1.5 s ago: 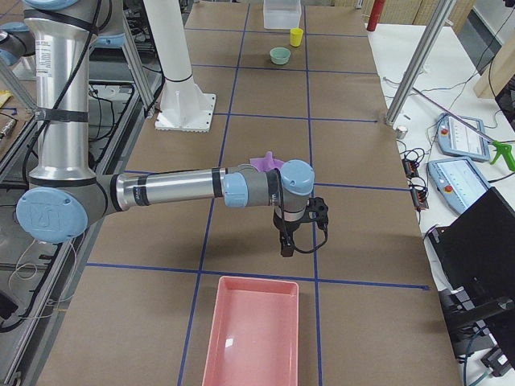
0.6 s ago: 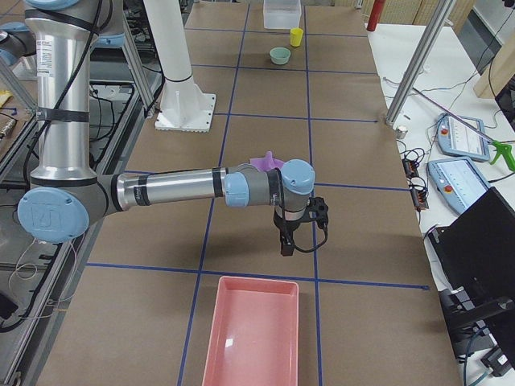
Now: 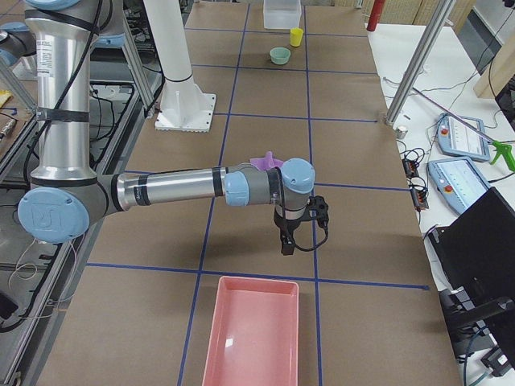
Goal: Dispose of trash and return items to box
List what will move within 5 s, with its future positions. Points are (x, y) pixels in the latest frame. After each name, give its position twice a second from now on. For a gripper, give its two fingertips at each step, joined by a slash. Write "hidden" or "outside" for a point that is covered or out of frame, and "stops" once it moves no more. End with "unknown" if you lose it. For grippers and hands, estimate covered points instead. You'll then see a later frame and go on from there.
pale green bowl: (280, 55) (280, 55) (280, 55) (280, 55) (280, 55) (280, 55) (279, 56) (278, 56) (279, 52) (286, 34) (292, 19)
robot's left gripper: outside/(283, 0) outside/(284, 3) (287, 7)/(286, 13) (280, 17)/(281, 23) (272, 32)/(276, 38) (272, 45)/(276, 51) (274, 49)/(278, 55) (275, 53)/(277, 55) (274, 51)/(274, 51) (282, 32)/(282, 32) (292, 12)/(292, 12)
robot's right gripper: (281, 226)/(285, 252) (281, 224)/(286, 249) (281, 217)/(285, 242) stops

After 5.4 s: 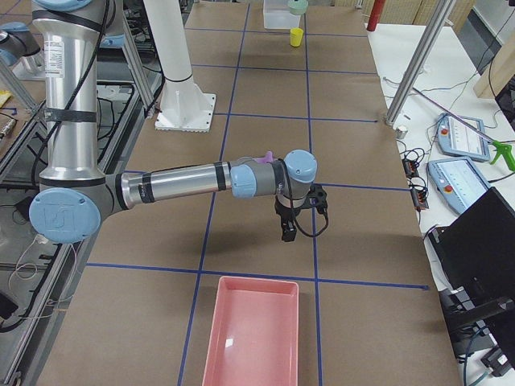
pale green bowl: (298, 6) (294, 3) (291, 4) (288, 6) (285, 8) stops
robot's left gripper: (295, 2)/(295, 3) (292, 2)/(292, 2) (286, 4)/(286, 4) (283, 6)/(283, 6) (282, 8)/(282, 9) (284, 8)/(285, 9) (294, 1)/(296, 4) (300, 5)/(304, 9) (296, 24)/(299, 29) (290, 31)/(292, 36) (289, 34)/(291, 37)

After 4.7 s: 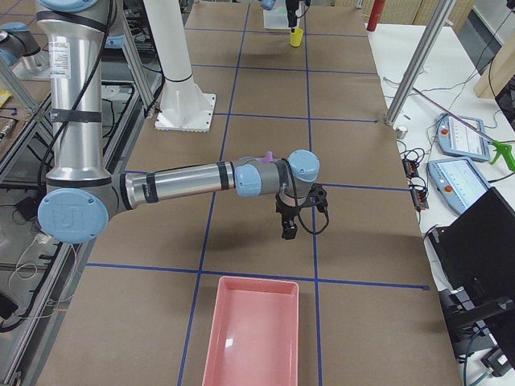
yellow cup: (296, 37) (294, 36) (293, 29) (294, 13) (292, 0) (283, 0) (280, 1) (277, 1) stops
robot's left gripper: (289, 32)/(291, 36) (289, 35)/(290, 37) (290, 31)/(291, 31) (292, 14)/(292, 14) outside outside outside outside outside outside/(276, 0) outside

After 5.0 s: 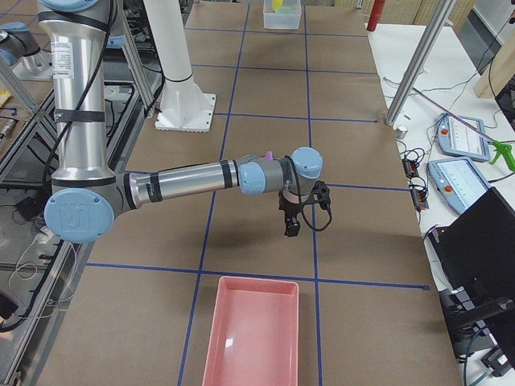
purple cloth: (277, 174) (277, 174) (277, 174) (277, 174) (277, 174) (277, 174) (277, 174) (283, 176) (284, 204) (283, 240) (273, 274)
robot's right gripper: (282, 211)/(288, 234) (283, 209)/(289, 232) (282, 191)/(285, 213) (279, 168)/(278, 187) (277, 163)/(274, 181) (281, 168)/(277, 184) (280, 171)/(279, 176) (287, 166)/(287, 167) (293, 185)/(293, 186) (285, 223)/(285, 225) (265, 274)/(265, 275)

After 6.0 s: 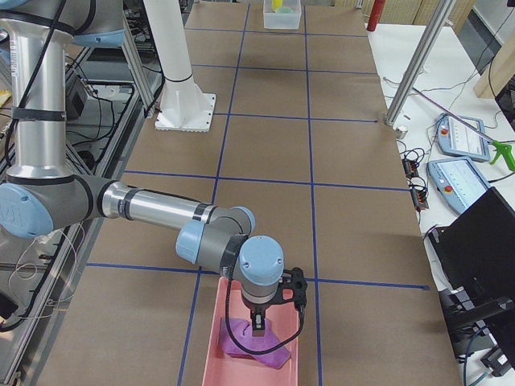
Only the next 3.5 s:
robot's left gripper: outside outside outside outside outside/(289, 1) outside/(284, 2) stops
robot's right gripper: (255, 298)/(256, 327) (284, 241)/(286, 270) (290, 210)/(293, 236) (289, 209)/(292, 235) (290, 210)/(293, 236) (288, 214)/(292, 240) stops

